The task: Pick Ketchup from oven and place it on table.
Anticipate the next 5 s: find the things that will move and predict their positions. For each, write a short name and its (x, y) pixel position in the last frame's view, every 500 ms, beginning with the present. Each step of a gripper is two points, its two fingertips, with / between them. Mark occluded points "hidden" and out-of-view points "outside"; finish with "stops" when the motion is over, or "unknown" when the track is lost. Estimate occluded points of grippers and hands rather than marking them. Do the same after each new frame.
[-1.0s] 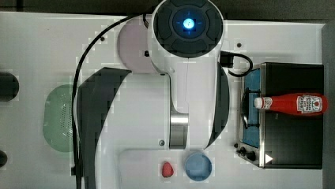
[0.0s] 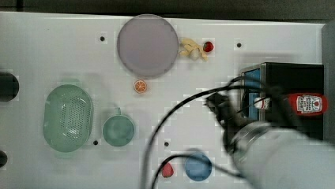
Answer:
red ketchup bottle: (294, 104) (294, 104) (294, 104) (292, 104) (291, 105) (293, 104) (302, 103) (292, 100) hidden hidden hidden
gripper: (234, 142)/(215, 106) (273, 142)/(266, 111) (311, 138)/(309, 108) (322, 120)/(323, 90) (297, 120)/(297, 95) (301, 114)/(302, 95) (312, 114)/(313, 94) (305, 108)/(301, 86) (234, 79)/(221, 56) (176, 84)/(162, 68) (170, 108)/(159, 93)

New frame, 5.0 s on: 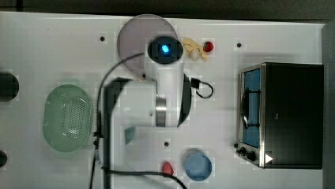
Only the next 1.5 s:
gripper: (169, 106)/(158, 91) (183, 114)/(175, 100) (185, 118)/(175, 100) (182, 105)/(169, 83)

